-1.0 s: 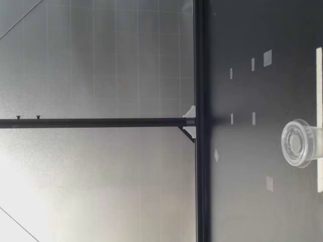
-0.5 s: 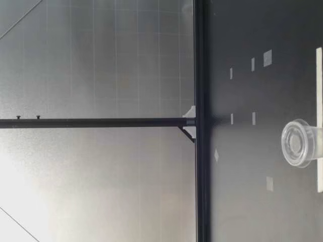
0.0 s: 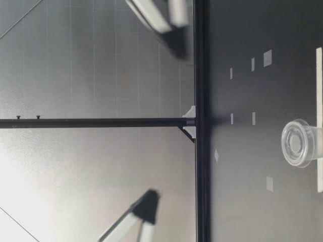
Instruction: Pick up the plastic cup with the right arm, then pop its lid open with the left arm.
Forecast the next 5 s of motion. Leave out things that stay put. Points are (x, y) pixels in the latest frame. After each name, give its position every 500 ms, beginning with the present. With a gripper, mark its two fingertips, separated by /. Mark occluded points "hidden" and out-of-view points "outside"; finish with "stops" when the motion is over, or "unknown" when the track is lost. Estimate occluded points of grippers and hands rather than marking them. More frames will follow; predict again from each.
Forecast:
clear plastic cup: (306, 143) (306, 143) (306, 143) (307, 143) (309, 144) (311, 145) (301, 144) (273, 141) (245, 139) (179, 138) (103, 138)
clear plastic lid: (295, 144) (295, 144) (295, 144) (296, 144) (299, 148) (303, 152) (294, 153) (264, 150) (234, 146) (168, 143) (93, 140)
left gripper: (155, 192)/(151, 190) (234, 162)/(229, 159) (271, 152)/(265, 148) (277, 154)/(271, 149) (291, 159)/(285, 154) (305, 164)/(299, 160) (292, 170)/(286, 167) (239, 179)/(234, 177) (186, 188)/(182, 187) (131, 183)/(156, 179) (75, 175)/(136, 166)
right gripper: (184, 58)/(179, 57) (279, 105)/(266, 104) (313, 121)/(296, 116) (322, 138)/(302, 125) (322, 144)/(305, 132) (322, 150)/(307, 138) (313, 153)/(298, 141) (288, 149)/(270, 140) (263, 146)/(243, 138) (194, 148)/(183, 139) (113, 152)/(116, 141)

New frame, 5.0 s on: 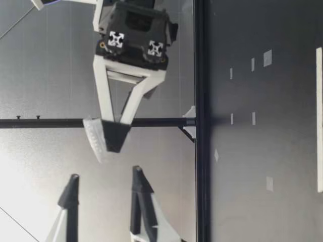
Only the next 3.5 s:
clear plastic cup: (103, 138) (143, 142) (164, 139) (177, 137) (132, 130) (102, 127) (107, 128) (107, 128)
clear plastic lid: (93, 140) (130, 144) (146, 141) (216, 60) (246, 27) stops
left gripper: (75, 175)/(136, 166) (79, 166)/(141, 160) (82, 166)/(145, 160) (80, 175)/(131, 165) (91, 188)/(118, 175) (104, 193)/(117, 179) stops
right gripper: (113, 152)/(116, 141) (156, 159)/(153, 148) (177, 159)/(170, 148) (195, 154)/(186, 144) (148, 149)/(147, 144) (115, 148)/(121, 146) (121, 148)/(126, 147) (121, 148)/(126, 147)

